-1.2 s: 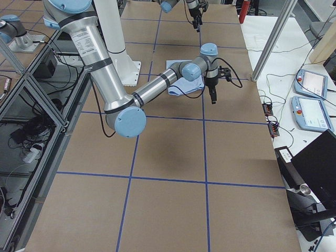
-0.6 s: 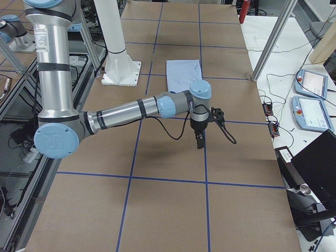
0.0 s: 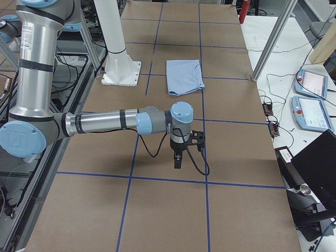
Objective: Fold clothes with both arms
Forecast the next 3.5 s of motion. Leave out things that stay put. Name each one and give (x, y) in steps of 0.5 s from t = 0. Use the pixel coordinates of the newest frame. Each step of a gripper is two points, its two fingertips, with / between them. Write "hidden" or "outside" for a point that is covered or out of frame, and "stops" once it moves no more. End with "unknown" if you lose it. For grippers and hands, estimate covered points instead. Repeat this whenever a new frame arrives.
robot's right gripper: (177, 151)/(177, 167) (169, 155)/(167, 173) (169, 155)/(167, 173) (167, 158)/(165, 176) stops

